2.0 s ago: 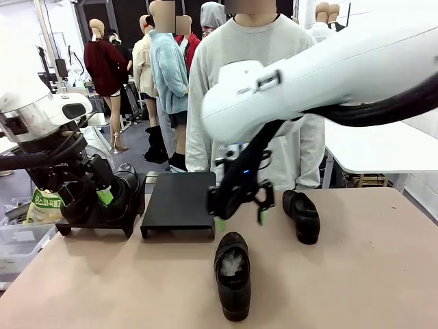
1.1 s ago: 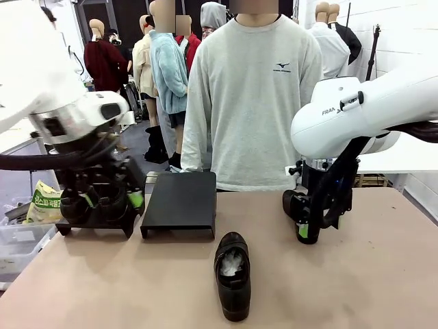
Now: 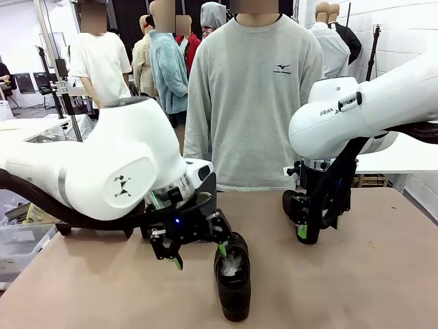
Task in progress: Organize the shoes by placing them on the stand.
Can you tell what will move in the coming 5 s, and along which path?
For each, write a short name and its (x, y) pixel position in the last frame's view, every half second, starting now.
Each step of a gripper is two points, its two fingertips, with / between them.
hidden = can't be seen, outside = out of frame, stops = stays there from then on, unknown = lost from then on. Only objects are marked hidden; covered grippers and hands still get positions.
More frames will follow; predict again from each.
black loafer with white stuffing: (233, 276) (233, 276) (233, 276) (233, 276) (233, 276) (233, 276) (233, 276) (234, 276) (240, 280) (176, 189) (168, 186)
robot's left gripper: (222, 253)/(182, 264) (234, 276)/(195, 278) (235, 273)/(196, 273) (221, 267)/(184, 269) (230, 271)/(194, 274) (234, 281)/(198, 284) (237, 285)/(214, 287) (226, 287)/(219, 288) (227, 287)/(225, 287) (161, 201)/(160, 202) (140, 204)/(139, 205)

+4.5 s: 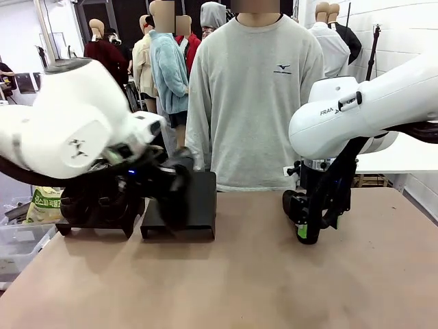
black loafer with white stuffing: (176, 189) (168, 186) (160, 184) (161, 187) (162, 191) stops
robot's left gripper: (161, 201)/(160, 202) (140, 204)/(139, 205) (147, 196)/(146, 196) (150, 198)/(149, 198) (152, 199)/(149, 200) (159, 195)/(143, 198) (163, 182)/(136, 187) (163, 183)/(135, 188) (163, 183)/(136, 188) (168, 178)/(140, 183) (189, 152)/(159, 160)

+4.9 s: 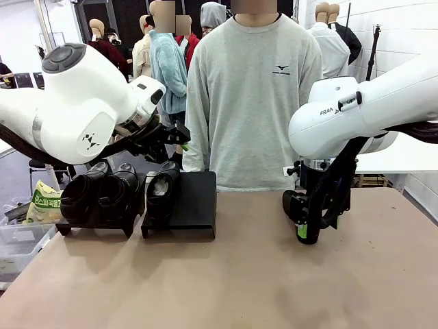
black loafer: (302, 216) (302, 216) (302, 216) (302, 216) (302, 216) (302, 216) (301, 215) (301, 215) (298, 212) (288, 228) (277, 246)
robot's left gripper: (185, 148)/(156, 155) (215, 212)/(180, 221) (194, 217)/(158, 224) (201, 224)/(165, 231) stops
robot's right gripper: (333, 228)/(302, 236) (333, 228)/(302, 236) (331, 223)/(301, 231) (312, 197)/(285, 202) (302, 211)/(275, 216) (301, 223)/(274, 227) (296, 225)/(279, 227) (291, 224)/(289, 225) (292, 222)/(290, 222) (280, 232)/(279, 232) (262, 266)/(261, 266)

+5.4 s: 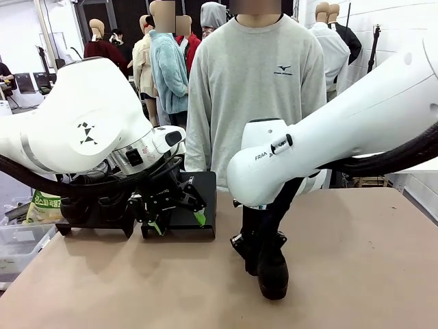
robot's left gripper: (202, 223)/(166, 230) (202, 223)/(166, 230) (202, 223)/(166, 230) (202, 223)/(166, 230) (202, 223)/(166, 230) (207, 227)/(170, 234) (242, 246)/(205, 256) (258, 240)/(222, 248) (269, 248)/(233, 255) (268, 266)/(231, 271) (269, 276)/(232, 281)
robot's right gripper: (258, 272)/(256, 272) (262, 267)/(242, 269) (269, 259)/(235, 262) (269, 258)/(235, 261) (277, 247)/(243, 251) (341, 222)/(310, 225) (371, 232)/(338, 230) (368, 230)/(335, 229) stops

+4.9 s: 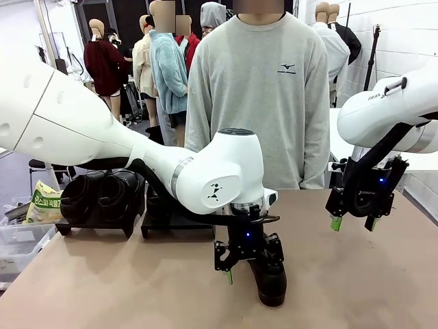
black loafer: (265, 265) (265, 265) (262, 239) (259, 214) (249, 192) (212, 184) (194, 177) (188, 185) (190, 188) (192, 189) (193, 191)
robot's left gripper: (270, 276)/(233, 281) (263, 278)/(239, 281) (258, 279)/(252, 280) (260, 273)/(258, 273) (237, 204)/(235, 204) (197, 199)/(195, 199) (178, 192)/(177, 191) (173, 201)/(172, 201) (178, 203)/(176, 203) (181, 205)/(180, 205) (183, 205)/(181, 205)

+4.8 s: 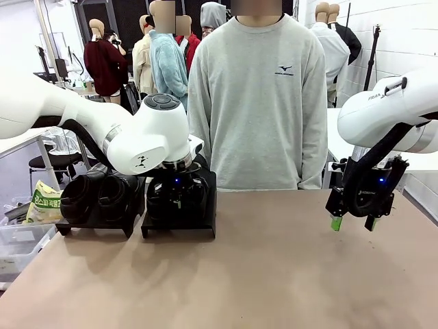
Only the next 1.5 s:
robot's left gripper: (183, 205)/(182, 205) (186, 204)/(178, 205) (195, 198)/(173, 201) (200, 194)/(170, 199)

